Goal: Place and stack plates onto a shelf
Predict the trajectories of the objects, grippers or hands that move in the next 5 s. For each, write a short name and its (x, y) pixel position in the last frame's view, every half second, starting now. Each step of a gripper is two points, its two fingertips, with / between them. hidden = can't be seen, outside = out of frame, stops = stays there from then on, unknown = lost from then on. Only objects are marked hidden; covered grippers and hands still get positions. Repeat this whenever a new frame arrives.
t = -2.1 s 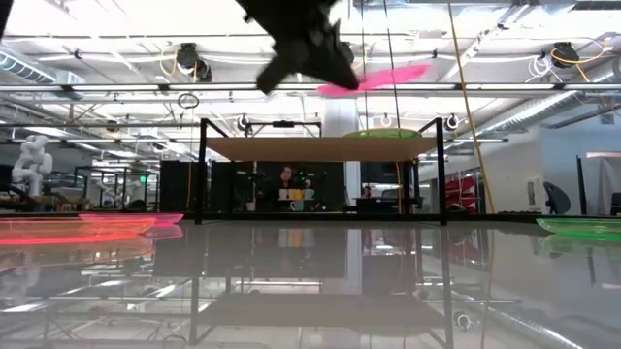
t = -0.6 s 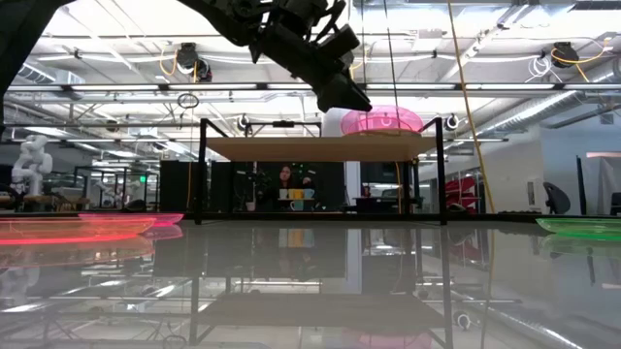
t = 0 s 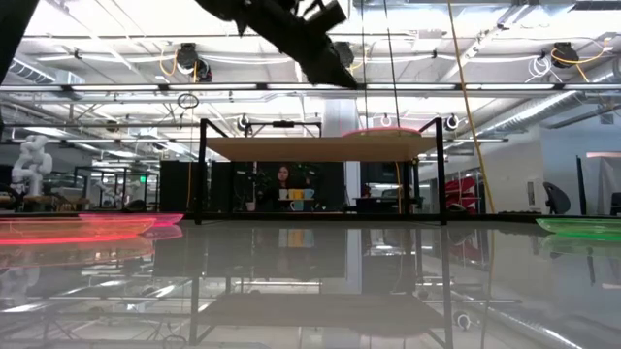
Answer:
robot's left gripper: (354, 78)/(357, 85) (335, 57)/(339, 57) (290, 62)/(296, 58) (284, 51)/(289, 44) (285, 52)/(290, 44) (284, 59)/(289, 50) stops
robot's right gripper: outside outside (451, 6)/(444, 18) (458, 86)/(450, 95) (601, 136)/(583, 149) (618, 186)/(595, 189) outside/(613, 220) outside/(615, 209) outside outside outside

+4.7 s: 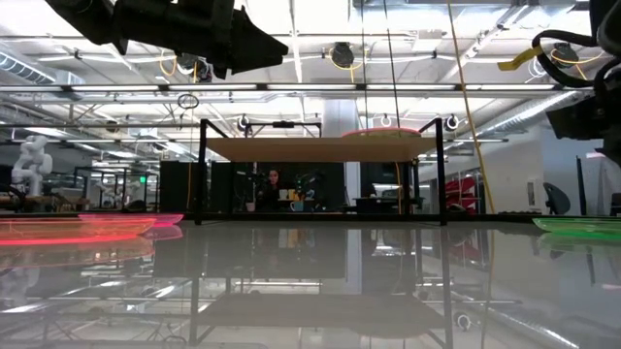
green plate: (593, 227) (587, 227) (582, 227) (582, 227) (582, 227) (582, 227) (574, 226) (568, 226) stops
robot's right gripper: outside outside outside (610, 157)/(610, 157) (597, 177)/(594, 176) outside/(600, 204) (615, 220)/(608, 216) (605, 199)/(605, 198) (588, 181)/(585, 180) (619, 218)/(594, 206) (615, 226)/(604, 218)

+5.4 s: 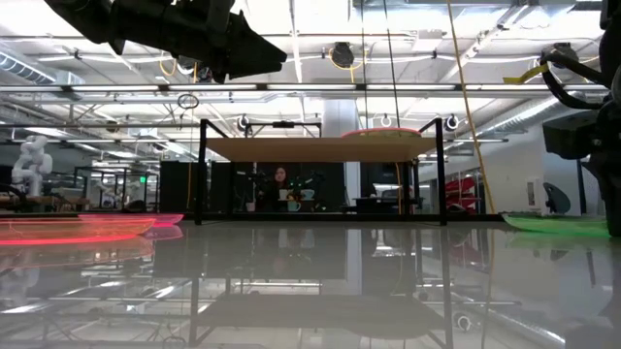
green plate: (563, 225) (522, 183) (451, 134) (333, 74) (306, 105) (301, 123) (296, 132) (293, 138) stops
robot's left gripper: (283, 67)/(287, 57) (283, 67)/(287, 58) (265, 43)/(268, 32) (224, 23)/(226, 11) (219, 19)/(220, 7) (218, 28)/(221, 16) (218, 26)/(221, 13) (207, 75)/(212, 70) (186, 151)/(187, 158) (150, 195)/(152, 204) (143, 215)/(145, 225)
robot's right gripper: (606, 224)/(605, 223) (579, 182)/(579, 182) (469, 81)/(469, 81) (339, 46)/(339, 46) (308, 100)/(308, 100) (290, 130)/(290, 130) (283, 116)/(285, 114) (322, 33)/(325, 33) outside outside outside

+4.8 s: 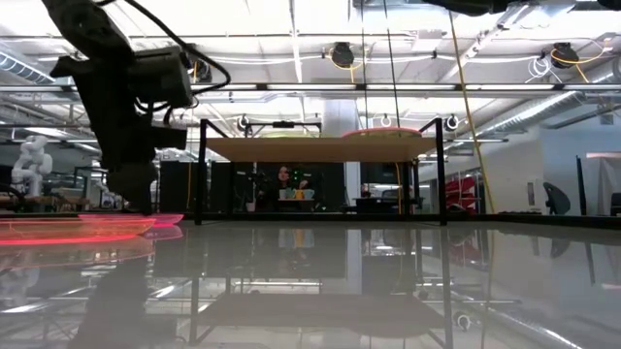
pink plate: (131, 220) (131, 220) (131, 220) (129, 205) (161, 163) (246, 105) (282, 110) (295, 127) (295, 137) stops
robot's left gripper: (148, 207)/(150, 217) (140, 221)/(142, 231) (141, 225)/(141, 228) (140, 190)/(140, 191) (154, 139)/(154, 139) (233, 40)/(233, 40) (283, 74)/(283, 74) (297, 90)/(298, 95) (276, 31)/(282, 30) outside outside
robot's right gripper: outside outside/(424, 4) outside/(424, 4) (425, 5)/(425, 10) (425, 5)/(425, 10) (425, 4)/(425, 10) (425, 3)/(425, 10) (425, 4)/(424, 10) outside (499, 0)/(470, 24) outside

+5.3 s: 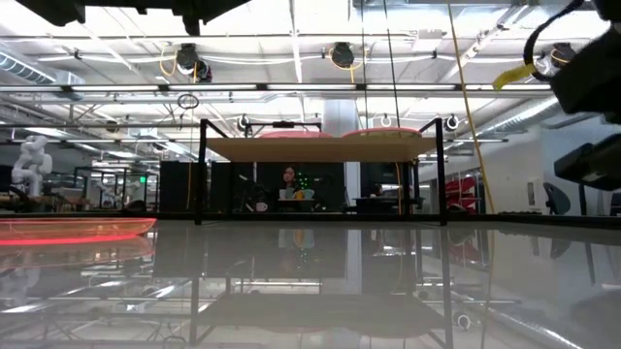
teal plate: hidden hidden hidden hidden hidden hidden hidden (602, 82) (385, 39) (316, 70) (295, 111)
robot's right gripper: outside outside outside outside outside outside outside outside (401, 46)/(401, 46) (336, 71)/(336, 71) (325, 115)/(325, 115)

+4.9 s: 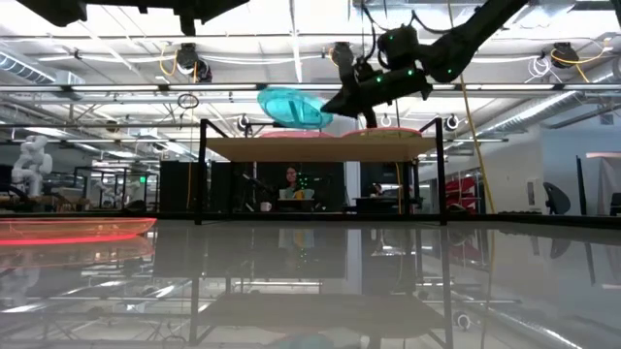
teal plate: (295, 109) (296, 123) (297, 135) stops
orange plate: (64, 230) (64, 230) (64, 230) (64, 230) (64, 230) (64, 230) (65, 230) (77, 208) (140, 107) (244, 64) (295, 102)
robot's left gripper: outside outside outside (184, 117)/(164, 119) (70, 143)/(24, 140) outside outside outside (90, 65)/(90, 65) (232, 59)/(232, 59) (297, 89)/(297, 89)
robot's right gripper: (323, 109)/(323, 109) (321, 109)/(324, 114) (349, 20)/(347, 32) outside/(413, 9) (422, 1)/(417, 13) outside/(417, 8) outside/(415, 11) (417, 0)/(411, 13) outside/(413, 6) outside/(413, 8) (419, 8)/(412, 21)

